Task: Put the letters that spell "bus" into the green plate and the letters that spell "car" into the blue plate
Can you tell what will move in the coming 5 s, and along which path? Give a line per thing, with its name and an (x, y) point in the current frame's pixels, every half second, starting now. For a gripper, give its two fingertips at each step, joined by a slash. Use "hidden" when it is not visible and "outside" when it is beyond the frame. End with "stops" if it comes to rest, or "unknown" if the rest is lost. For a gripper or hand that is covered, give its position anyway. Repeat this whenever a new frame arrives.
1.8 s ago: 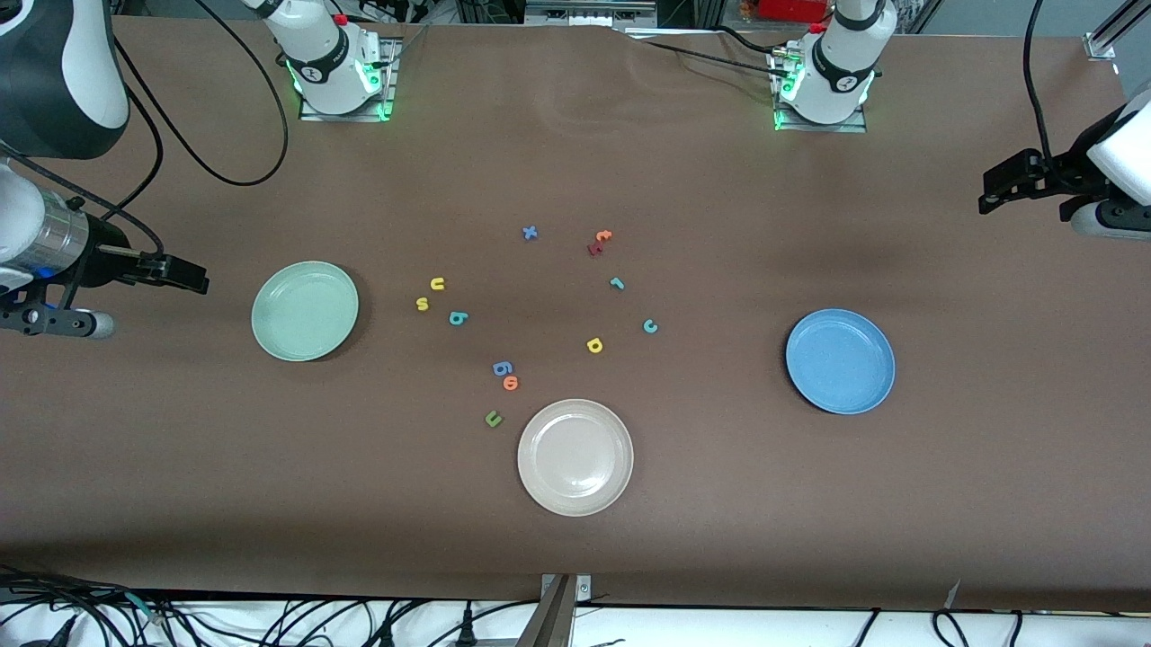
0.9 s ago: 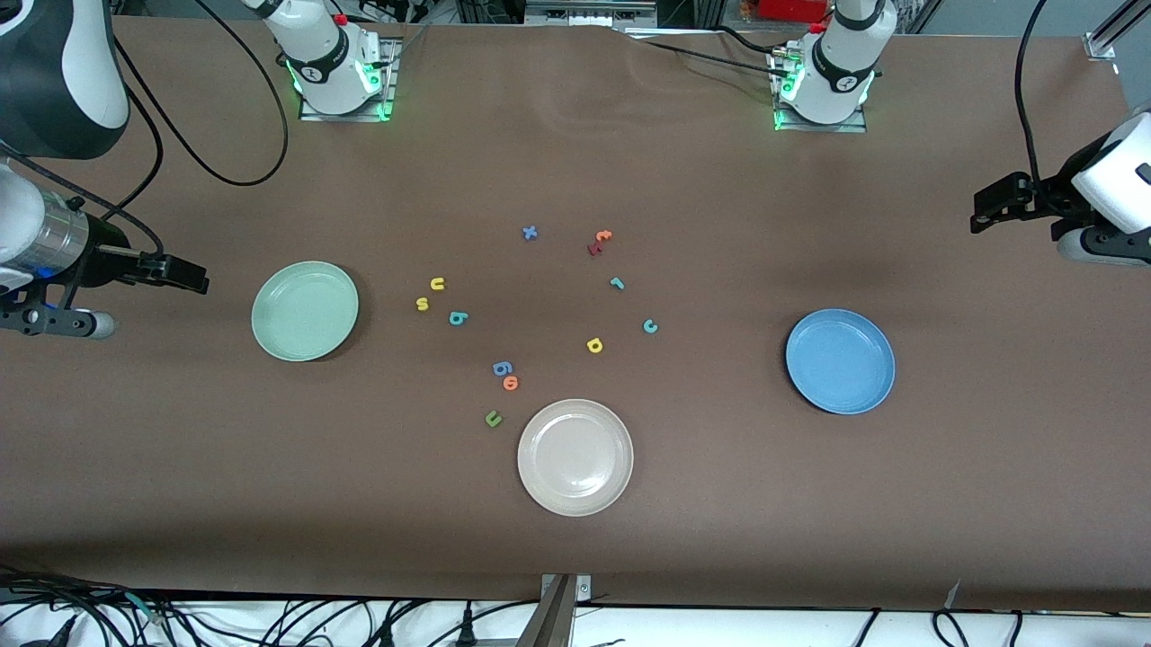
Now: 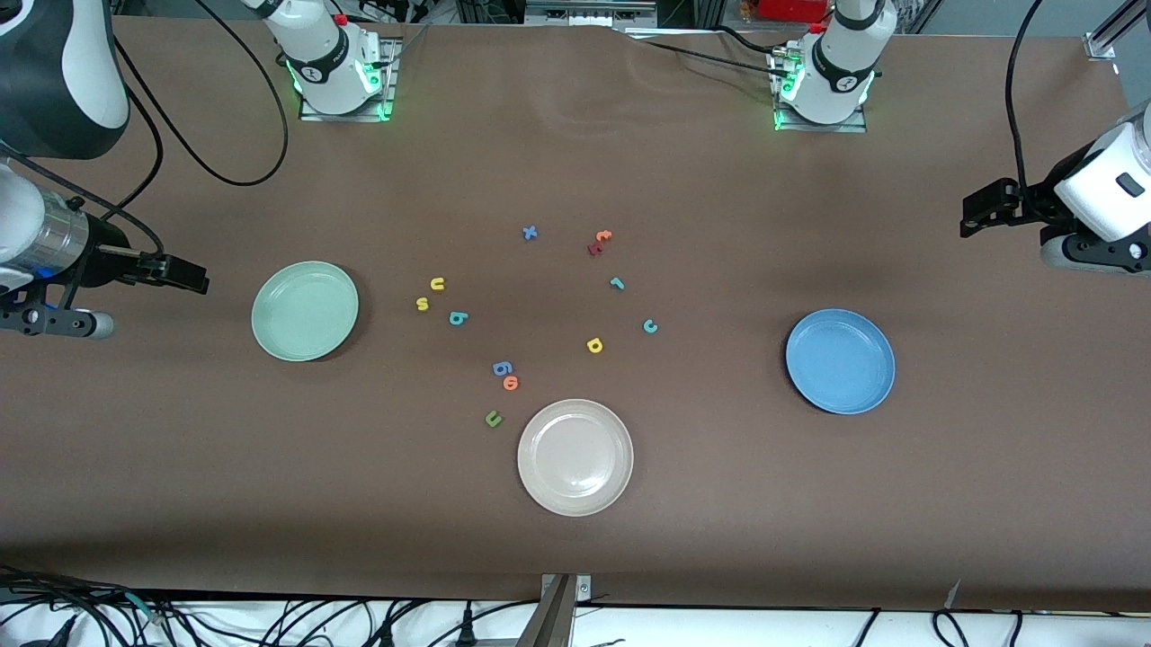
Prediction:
robot's left gripper: (964, 229)/(1038, 237) (963, 230)/(1038, 238) (963, 230)/(1037, 238) (963, 230)/(1037, 238) (963, 230)/(1037, 238) (963, 230)/(1037, 238) (963, 230)/(1037, 238) (963, 230)/(1037, 238) (961, 231)/(1035, 240) (877, 233)/(945, 250) (763, 259)/(819, 280)

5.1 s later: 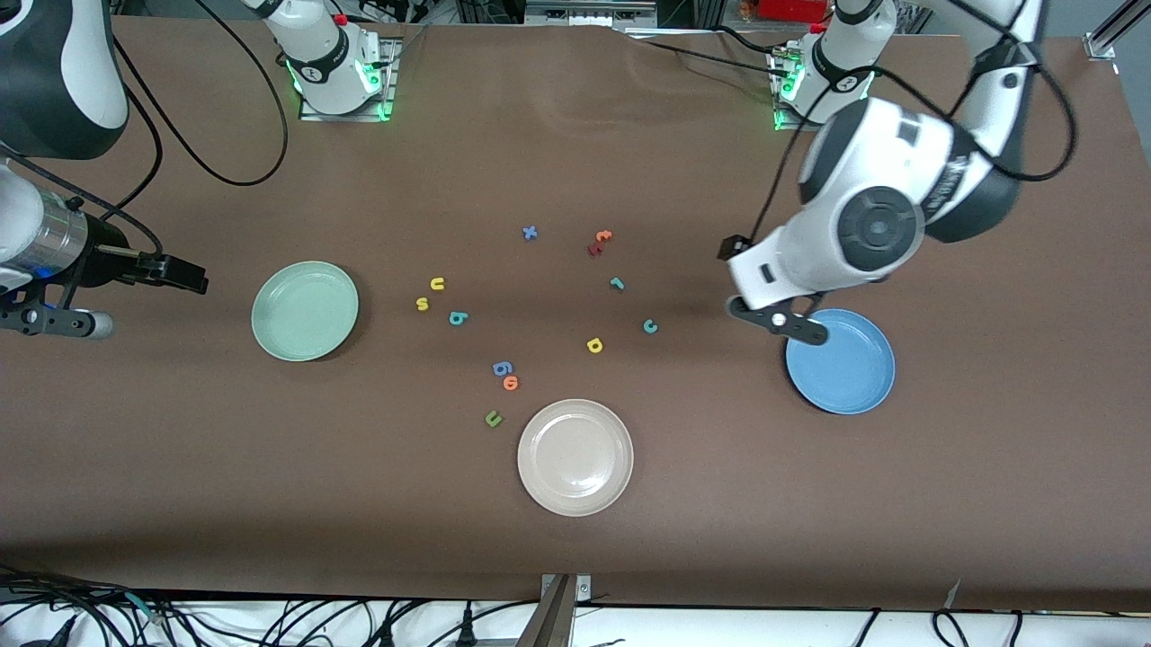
yellow letter u: (437, 284) (437, 284) (437, 284) (437, 284) (437, 284) (437, 284) (437, 284) (437, 284) (437, 284) (435, 285) (396, 288)
robot's left gripper: (734, 261)/(790, 281) (658, 276)/(710, 288) (633, 288)/(679, 299) (623, 298)/(668, 308) (628, 307)/(672, 316) (635, 313)/(679, 321) (634, 316)/(679, 324) (632, 310)/(676, 322) (633, 313)/(676, 324) (640, 319)/(664, 326) (641, 320)/(659, 325)
robot's right gripper: (140, 279)/(204, 287) (140, 279)/(204, 287) (177, 271)/(240, 281) (286, 277)/(343, 296) (380, 279)/(428, 296) (411, 267)/(454, 280) (418, 273)/(459, 279) (426, 279)/(461, 284) (430, 282)/(455, 284) (433, 284)/(446, 285) (388, 283)/(402, 284)

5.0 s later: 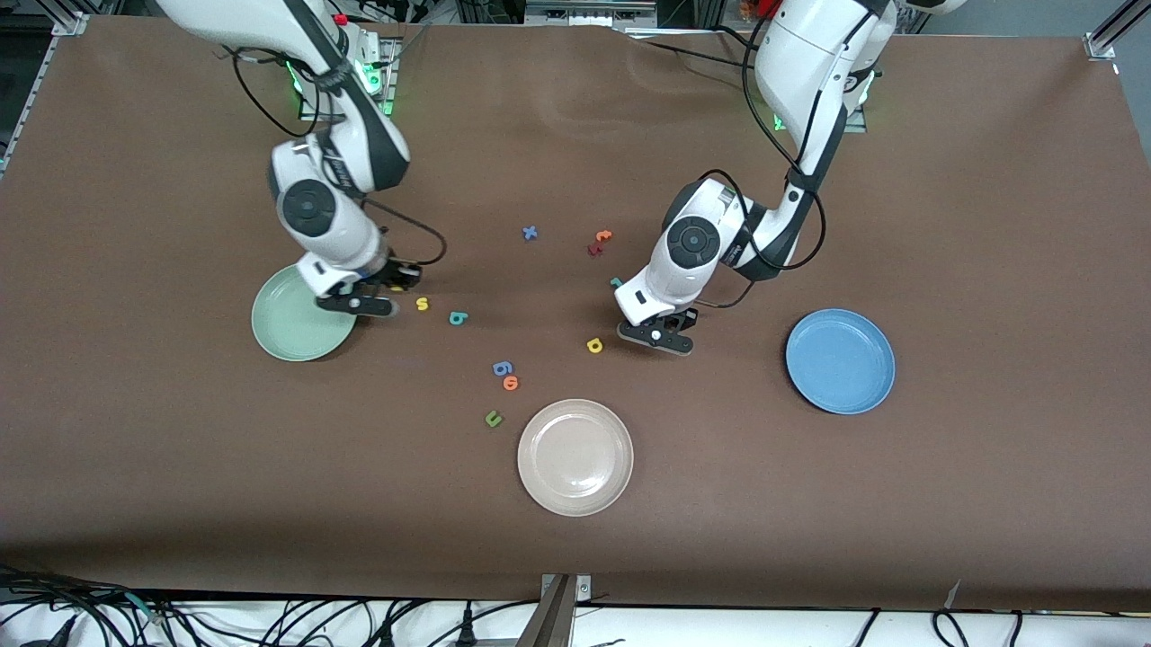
yellow letter u: (396, 288) hidden hidden (300, 286) stops
robot's left gripper: (641, 320)/(659, 325) (642, 321)/(659, 325) (644, 322)/(658, 326) (706, 347)/(720, 353) (783, 354)/(797, 363) (823, 358)/(837, 367) (780, 339)/(819, 362) (639, 313)/(685, 332) (583, 315)/(629, 328) (576, 324)/(622, 334) (570, 328)/(615, 335)
robot's right gripper: (391, 283)/(404, 285) (295, 280)/(309, 281) (289, 280)/(303, 281) (274, 284)/(315, 286) (348, 281)/(392, 289) (389, 294)/(430, 299) (398, 296)/(438, 300) (408, 299)/(446, 301) (411, 303)/(440, 303) (420, 304)/(430, 304) (380, 305)/(392, 306)

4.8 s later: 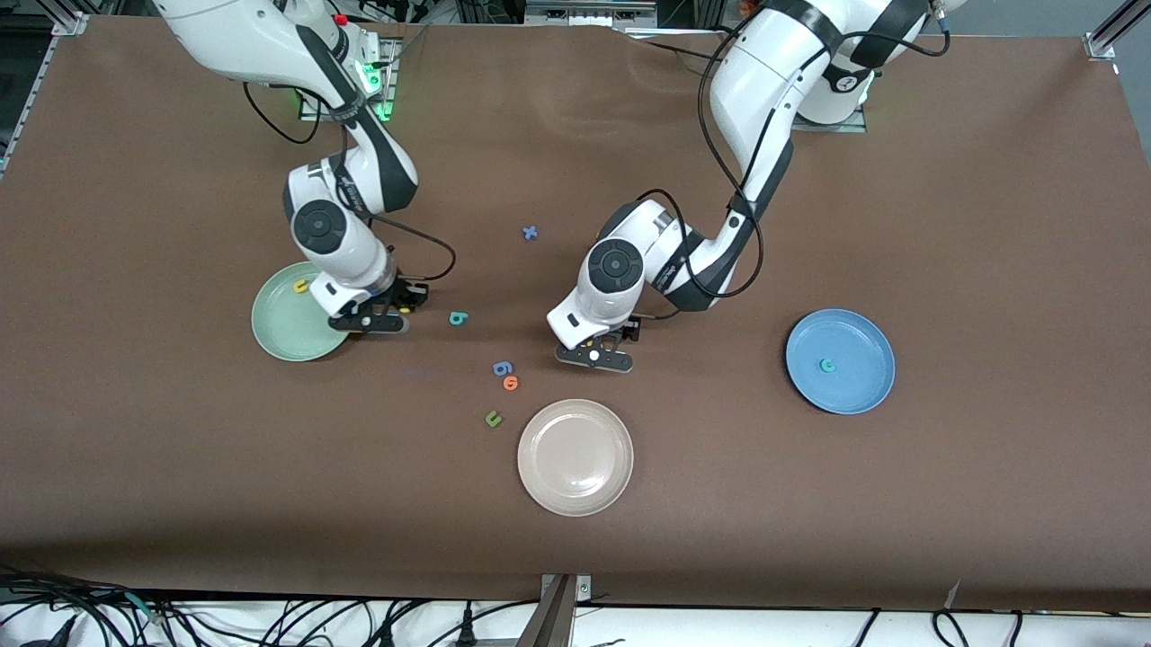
yellow letter s: (403, 307) hidden hidden hidden hidden hidden (318, 291) stops
robot's left gripper: (571, 328)/(617, 336) (569, 324)/(611, 332) (579, 330)/(608, 335) (575, 335)/(607, 340) (575, 337)/(606, 342) (583, 341)/(600, 344) (583, 341)/(599, 344) (624, 349)/(640, 353) (702, 353)/(719, 358) (814, 342)/(830, 349) (817, 336)/(847, 351)
robot's right gripper: (402, 305)/(413, 306) (334, 301)/(345, 302) (315, 290)/(326, 291) (300, 291)/(340, 296) (362, 287)/(408, 302) (414, 300)/(456, 318) (431, 305)/(472, 322) (440, 307)/(477, 321) (450, 313)/(470, 321) (451, 314)/(466, 320) (379, 308)/(396, 313)

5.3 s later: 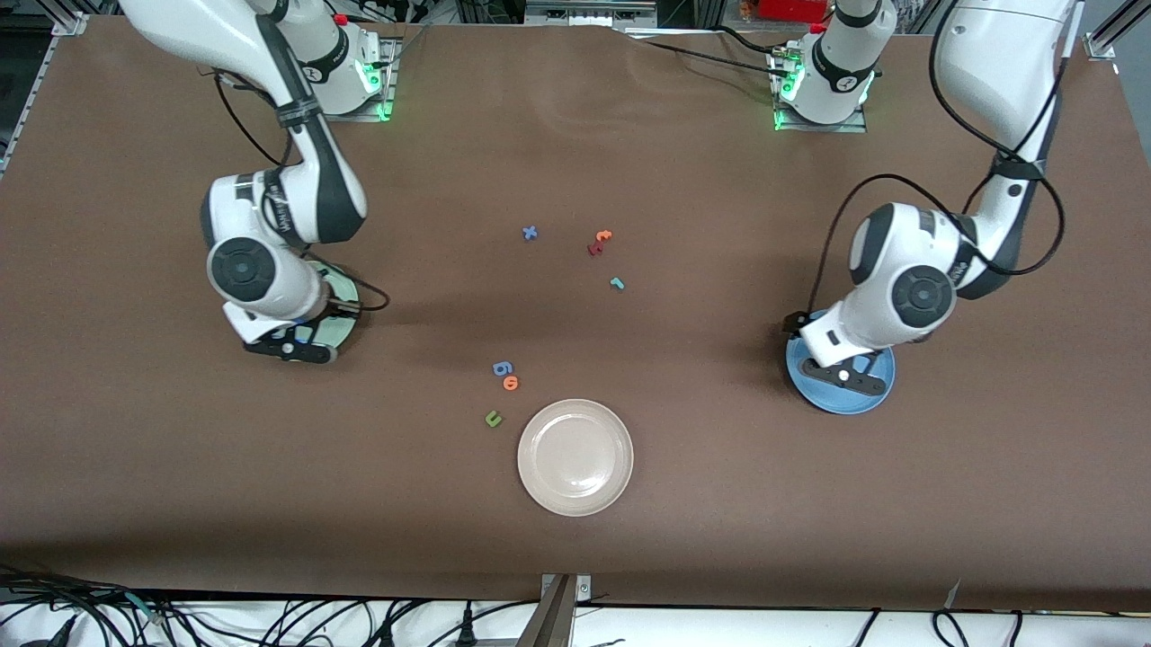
robot's left gripper: (792, 334)/(840, 348) (645, 287)/(693, 283) (610, 284)/(653, 274) (593, 278)/(628, 269) (602, 280)/(626, 274) (609, 280)/(619, 278) (610, 280)/(618, 278) (651, 298)/(660, 297) (758, 337)/(768, 338) (817, 351)/(827, 354) (832, 366)/(865, 373)
robot's right gripper: (324, 309)/(342, 312) (289, 313)/(307, 314) (291, 313)/(316, 314) (253, 300)/(306, 305) (181, 272)/(244, 281) (148, 256)/(216, 266) (159, 264)/(226, 272) (144, 272)/(212, 278) (143, 277)/(210, 282) stops

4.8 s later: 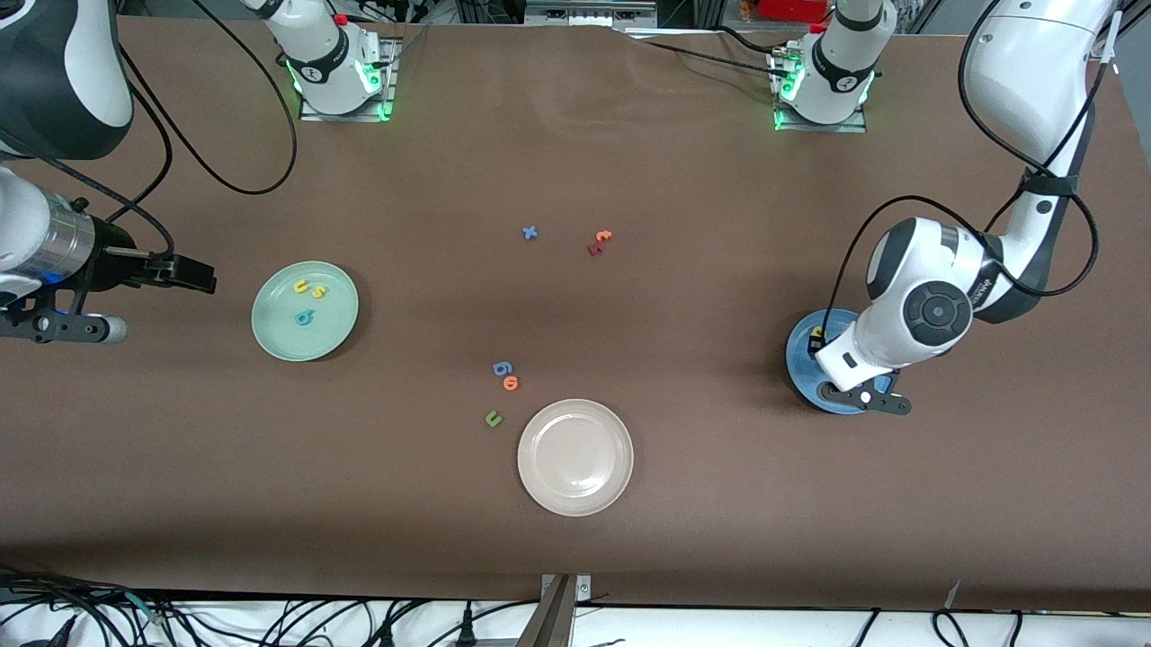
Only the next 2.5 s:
robot's left gripper: (824, 360)/(846, 364) (848, 371)/(905, 380) (922, 295)/(995, 298) (965, 262)/(1040, 262) (966, 253)/(1039, 253) (980, 220)/(1053, 220)

